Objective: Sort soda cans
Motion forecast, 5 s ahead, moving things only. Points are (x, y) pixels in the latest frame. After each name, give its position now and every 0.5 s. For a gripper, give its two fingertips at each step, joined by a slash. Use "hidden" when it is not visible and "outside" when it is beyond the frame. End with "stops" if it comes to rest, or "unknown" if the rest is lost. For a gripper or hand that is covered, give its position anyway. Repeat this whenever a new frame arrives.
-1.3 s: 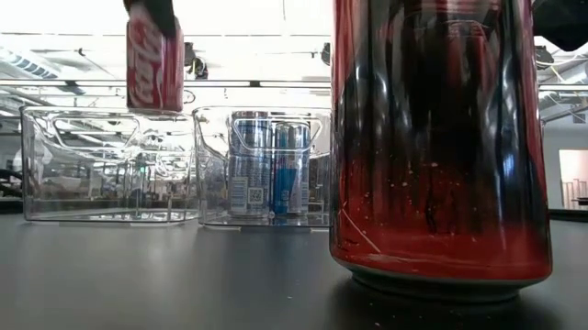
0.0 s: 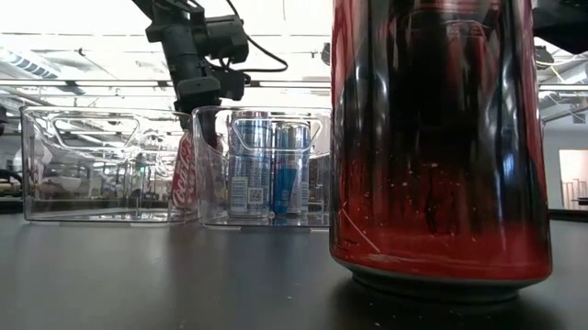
left gripper: (214, 149)/(191, 149) (206, 150)/(192, 149) (198, 151)/(194, 149) (190, 152)/(195, 148) (128, 107)/(128, 102) (65, 62)/(62, 55) outside outside outside outside outside

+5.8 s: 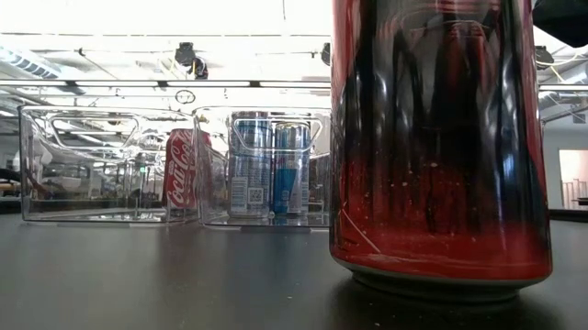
red Coca-Cola can: hidden hidden hidden hidden hidden hidden hidden hidden (132, 13) (173, 26) (130, 83)
right gripper: (505, 31)/(510, 28) (505, 31)/(510, 28) (505, 31)/(510, 28) (503, 24)/(508, 21) (503, 24)/(508, 21) (503, 24)/(508, 21) (503, 24)/(508, 21) (503, 24)/(508, 21) (503, 24)/(508, 21) (500, 25)/(505, 22) (482, 32)/(487, 29)

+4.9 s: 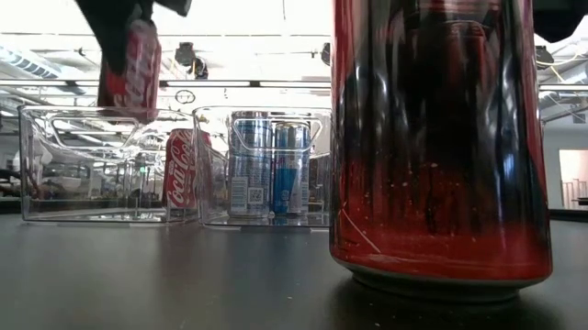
red Coca-Cola can: (130, 72) (130, 128) (137, 154) (141, 170) stops
left gripper: (118, 75)/(143, 73) (119, 131)/(143, 126) (127, 157)/(148, 152) (132, 173)/(151, 167) (136, 173)/(152, 167) (135, 172)/(152, 167) (144, 136)/(157, 128) (162, 93)/(175, 73) (211, 39)/(206, 36) (227, 47)/(223, 43) outside
right gripper: (487, 29)/(492, 27) (464, 40)/(469, 38) (464, 40)/(469, 38) (464, 40)/(469, 38) (464, 40)/(469, 38) (464, 40)/(469, 38) (466, 40)/(470, 38) (467, 40)/(471, 38) (473, 40)/(478, 38) (477, 40)/(481, 37) (481, 38)/(486, 36)

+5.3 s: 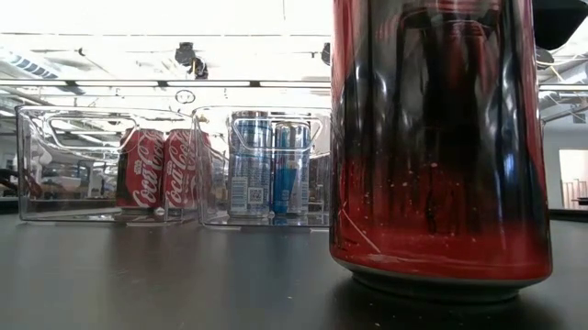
red and black soda can: (437, 145) (437, 145) (437, 145) (437, 145) (439, 144) (438, 143) (437, 143) (437, 143) (389, 123) (298, 87) (208, 50)
left gripper: outside outside (243, 27)/(404, 5) (302, 41)/(431, 18) (352, 29)/(451, 16) (366, 51)/(458, 36) (372, 79)/(464, 58) (384, 85)/(471, 64) outside outside outside
right gripper: (483, 38)/(488, 35) (488, 37)/(493, 34) (492, 37)/(496, 34) (492, 37)/(497, 34) (492, 37)/(497, 34) (492, 38)/(497, 35) (492, 39)/(497, 36) (492, 40)/(497, 38) (494, 40)/(499, 37) (498, 38)/(503, 35) (502, 35)/(506, 32)

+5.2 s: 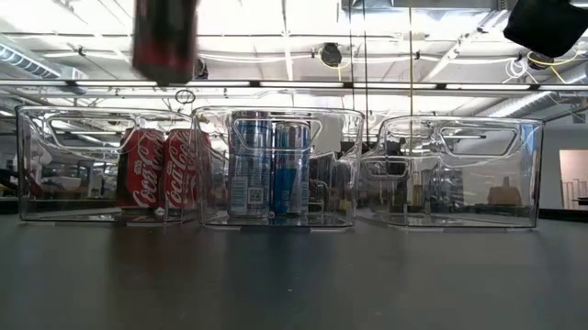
red and black soda can: (165, 33) (151, 80) (137, 127) (126, 164) stops
left gripper: outside outside outside (122, 183)/(140, 178) (123, 184)/(141, 179) (122, 184)/(140, 179) (104, 187)/(145, 178) (113, 136)/(141, 129) (118, 95)/(136, 86) (117, 82)/(133, 68) outside
right gripper: (503, 34)/(508, 31) (495, 37)/(500, 34) (487, 39)/(492, 36) stops

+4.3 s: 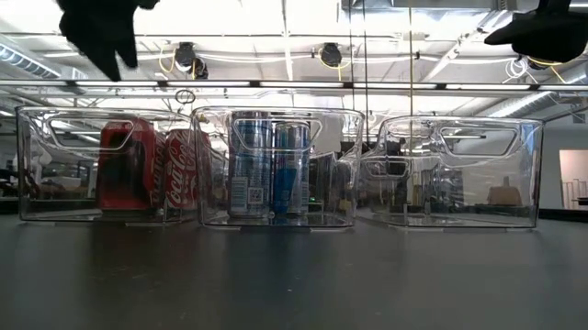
left gripper: (117, 82)/(133, 68) outside (224, 15)/(220, 12) (225, 40)/(227, 35) (227, 50)/(232, 44) (228, 49)/(232, 44) (229, 48)/(234, 43) (231, 46)/(236, 41) (233, 44)/(238, 39) (227, 45)/(233, 40) (226, 42)/(232, 37)

